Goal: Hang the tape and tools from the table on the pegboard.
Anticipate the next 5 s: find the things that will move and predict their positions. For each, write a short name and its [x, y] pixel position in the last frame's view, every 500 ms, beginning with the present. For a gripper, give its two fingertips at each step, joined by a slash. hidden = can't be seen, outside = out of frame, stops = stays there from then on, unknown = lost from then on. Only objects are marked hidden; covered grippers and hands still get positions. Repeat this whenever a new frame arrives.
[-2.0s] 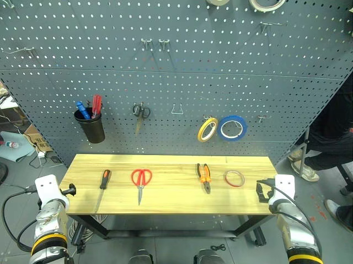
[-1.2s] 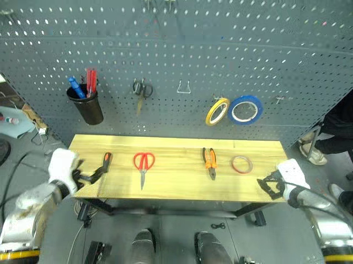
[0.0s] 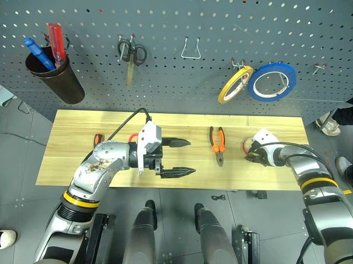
red tape roll: [253, 147] [261, 156] [311, 123] [293, 95] [284, 94] [286, 96] [286, 94] [303, 94] [319, 94] [320, 93] [326, 91]
orange-handled pliers: [218, 146] [223, 148] [208, 163] [206, 168] [208, 162] [211, 155] [211, 154] [217, 151] [222, 150] [221, 149] [204, 140]
red-handled scissors: [139, 150] [147, 151] [142, 170] [141, 177] [142, 170] [142, 162] [141, 162] [145, 153] [147, 150] stops
black and orange screwdriver: [95, 155] [103, 153] [103, 176] hidden [101, 176] [100, 167] hidden [102, 158] [105, 152] [104, 152] [102, 150]
left gripper: [196, 170]/[191, 144] [205, 162]/[199, 135] [229, 141]/[220, 114] [232, 111]/[219, 88] [232, 108]/[218, 89] [236, 112]/[220, 94] [204, 142]/[194, 121] [159, 178]/[147, 161] [160, 163]/[148, 149] [157, 158]/[147, 146] [152, 152]/[141, 141]
right gripper: [244, 157]/[251, 150] [256, 169]/[259, 163] [307, 127]/[313, 121] [283, 106]/[289, 103] [275, 102]/[280, 100] [274, 105]/[280, 102] [256, 142]/[279, 132] [212, 150]/[230, 140] [212, 144]/[226, 138] [214, 146]/[224, 142] [195, 140]/[210, 133]

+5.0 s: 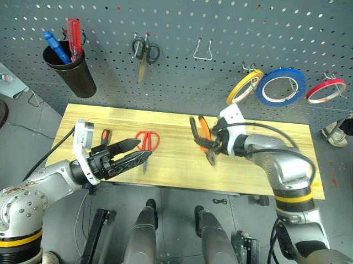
red tape roll: [326, 91] [327, 94] [333, 97] [335, 99] [332, 98] [329, 95] [326, 93] [323, 91] [317, 88] stops
orange-handled pliers: [204, 140] [209, 25] [214, 16] [222, 26] [225, 36] [219, 38] [215, 38] [210, 37] [204, 37] stops
red-handled scissors: [147, 148] [150, 147] [152, 146] [155, 145] [154, 145] [152, 145] [150, 145] [149, 145] [150, 143] [146, 126] [138, 93]
black and orange screwdriver: [102, 150] [107, 149] [109, 147] [113, 145] [113, 144] hidden hidden [105, 147] [102, 148] [101, 148] hidden
left gripper: [152, 152]/[141, 141] [145, 81]/[135, 78] [146, 61]/[135, 61] [150, 63]/[138, 63] [152, 63]/[140, 63] [157, 102]/[140, 98] [153, 144]/[132, 140] [155, 158]/[138, 154] [149, 154]/[144, 153] [142, 139]/[138, 138] [132, 111]/[128, 109]
right gripper: [195, 140]/[210, 133] [189, 18]/[218, 0] [196, 5]/[223, 0] [207, 19]/[234, 3] [205, 32]/[243, 12] [208, 74]/[237, 55] [195, 139]/[209, 118] [193, 153]/[201, 130] [194, 152]/[202, 129] [201, 143]/[213, 120] [201, 116]/[217, 87]

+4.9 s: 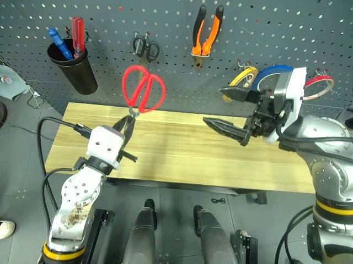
red tape roll: [316, 87] [314, 87] [314, 87] [313, 86] [315, 86] [316, 85] [319, 85] [324, 87] [330, 89] [340, 92] [338, 92]
orange-handled pliers: [205, 36] [203, 36] [203, 36] [202, 36] [204, 34] [205, 32] [207, 30] [212, 31] [218, 31] [229, 32] [228, 31]
red-handled scissors: [140, 98] [135, 76] [141, 73] [141, 61] [142, 60] [143, 58] [146, 56] [149, 55] [154, 54] [162, 53] [158, 52]
black and orange screwdriver: hidden [103, 150] hidden hidden hidden [101, 145] [97, 116] [90, 69] [78, 27] hidden hidden
left gripper: [134, 117]/[130, 115] [129, 94]/[124, 92] [137, 97]/[129, 91] [143, 113]/[118, 96] [128, 127]/[107, 116] [113, 140]/[96, 137] [102, 118]/[93, 116] [94, 76]/[87, 75] [84, 25]/[77, 23] [76, 2]/[68, 1] [83, 2]/[63, 2]
right gripper: [202, 118]/[219, 90] [197, 106]/[212, 79] [193, 99]/[209, 69] [192, 101]/[209, 72] [176, 118]/[190, 90] [159, 134]/[171, 109] [163, 128]/[175, 103] [172, 113]/[184, 88] [179, 91]/[192, 66] [182, 44]/[200, 24] [183, 37]/[203, 19]

